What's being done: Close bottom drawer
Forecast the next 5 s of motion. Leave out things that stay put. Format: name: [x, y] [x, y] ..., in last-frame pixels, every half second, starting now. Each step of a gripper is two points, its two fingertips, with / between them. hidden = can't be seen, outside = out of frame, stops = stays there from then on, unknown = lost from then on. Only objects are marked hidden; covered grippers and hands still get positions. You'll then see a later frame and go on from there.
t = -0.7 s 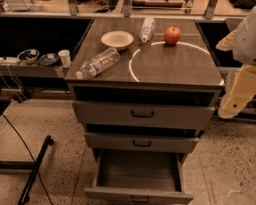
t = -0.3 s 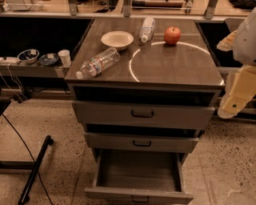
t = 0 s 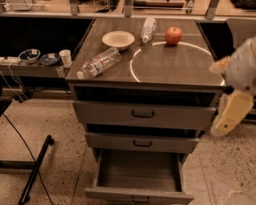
robot gripper with yellow fingers: [210, 68]/[214, 133] [202, 101]/[204, 161] [196, 121]/[197, 177] [190, 135]/[191, 187] [185, 149]/[185, 198] [184, 149]/[182, 196] [178, 157]/[175, 201] [175, 161]/[171, 201] [172, 167]/[169, 203] [168, 178]/[167, 203] [162, 197]/[163, 203]

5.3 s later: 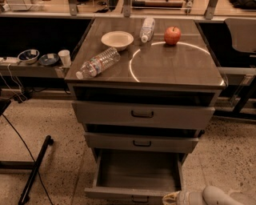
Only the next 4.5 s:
gray drawer with black handle: [139, 177] [139, 176] [139, 175] [139, 172] [139, 168] [139, 165] [139, 163] [139, 160] [140, 158] [140, 158]
robot gripper with yellow fingers: [163, 199]/[163, 202] [161, 199]/[161, 201] [158, 198]/[159, 201] [156, 194]/[156, 196] [154, 190]/[154, 192] [154, 184]/[154, 187] [152, 180]/[152, 183] [153, 173]/[153, 176] [155, 168]/[155, 170] [155, 168]/[155, 170]

